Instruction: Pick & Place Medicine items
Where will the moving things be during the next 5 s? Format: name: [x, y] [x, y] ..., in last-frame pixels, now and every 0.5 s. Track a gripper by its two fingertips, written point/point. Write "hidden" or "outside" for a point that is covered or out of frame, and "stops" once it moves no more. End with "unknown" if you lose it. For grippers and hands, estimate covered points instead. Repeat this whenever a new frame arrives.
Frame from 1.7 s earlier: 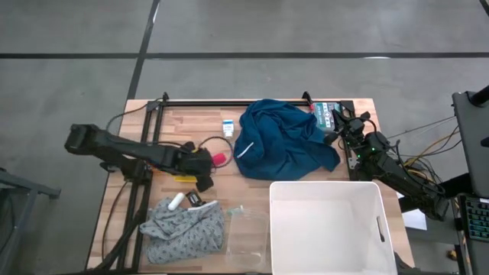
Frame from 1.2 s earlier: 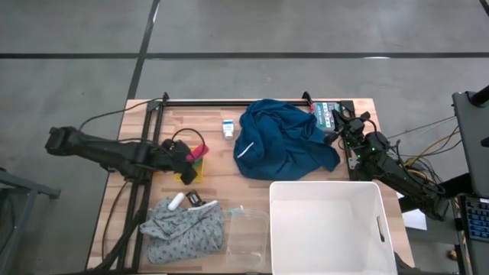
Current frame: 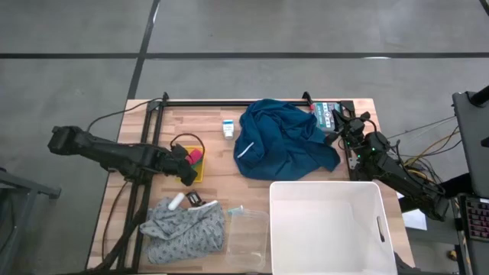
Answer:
robot's left gripper: [184, 163]/[190, 168] [187, 165]/[193, 170] [185, 164]/[194, 172] [186, 163]/[196, 172] [185, 161]/[195, 170] [186, 158]/[196, 168] [189, 153]/[199, 163] [186, 156]/[196, 166] [174, 173]/[185, 181] [169, 188]/[181, 196] [172, 195]/[183, 205]

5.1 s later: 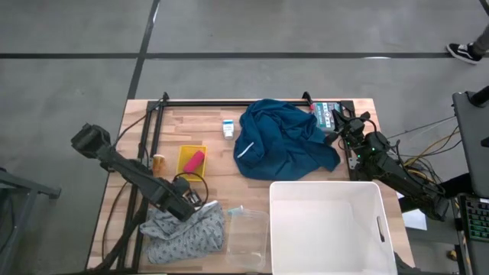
white gauze roll: hidden hidden hidden hidden hidden hidden [176, 196] [176, 189] [181, 181] [180, 165] [181, 148]
robot's left gripper: [172, 195]/[183, 205] [172, 192]/[181, 203] [172, 193]/[182, 203] [174, 194]/[181, 202] [175, 194]/[180, 200] [175, 195]/[180, 200] [176, 194]/[180, 199] [180, 189]/[185, 193] [184, 179]/[189, 183] [184, 162]/[189, 166] [183, 146]/[188, 150]

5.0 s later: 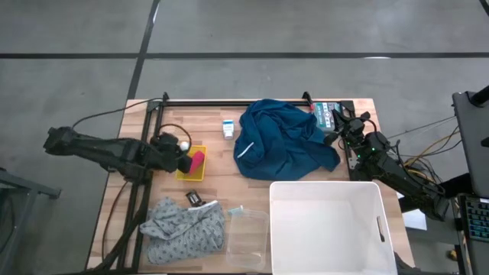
white gauze roll: [181, 148] [180, 143] [184, 147] hidden hidden hidden hidden hidden hidden [190, 160] hidden
robot's left gripper: [183, 146]/[188, 150] [183, 143]/[188, 146] [184, 147]/[190, 151] [184, 150]/[190, 153] [185, 153]/[191, 157] [185, 156]/[191, 159] [186, 156]/[191, 159] [185, 155]/[193, 160] stops

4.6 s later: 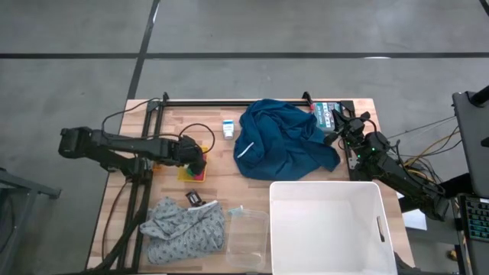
robot's left gripper: [186, 154]/[195, 159] [185, 151]/[195, 157] [195, 146]/[204, 154] [199, 152]/[207, 162] [206, 162]/[212, 173] [215, 170]/[221, 183] [223, 186]/[226, 200] [226, 191]/[229, 205] [230, 198]/[232, 212] stops

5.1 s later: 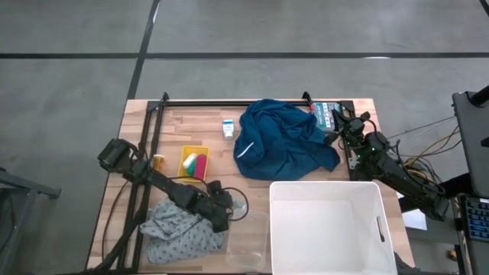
small pale teal bottle: [237, 205] [237, 205] [237, 205] [237, 205] [236, 205] [235, 205] [235, 205] [236, 203] [239, 200] [241, 197] [241, 192]
robot's left gripper: [229, 200]/[232, 213] [232, 194]/[232, 208] [235, 197]/[234, 211] [238, 198]/[236, 212] [238, 194]/[236, 208] [236, 195]/[235, 208] [236, 196]/[235, 207] [237, 198]/[236, 205] [237, 198]/[237, 204] [237, 194]/[237, 200] [238, 187]/[238, 193]

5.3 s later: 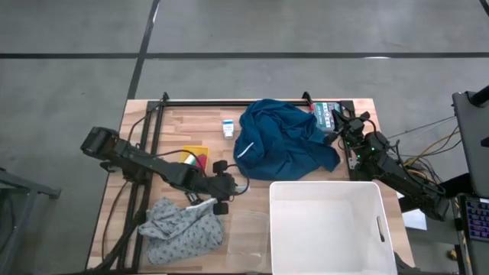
small pale teal bottle: [240, 189] [240, 201] [240, 205] [240, 215] [242, 225] [245, 231] [245, 233] [244, 232] [243, 230] hidden hidden
robot's left gripper: [237, 186]/[237, 192] [235, 197]/[235, 203] [236, 200]/[235, 207] [235, 212]/[233, 218] [237, 222]/[236, 229] [241, 228]/[239, 234] [241, 228]/[239, 234] [239, 225]/[237, 232] [239, 221]/[237, 227] stops

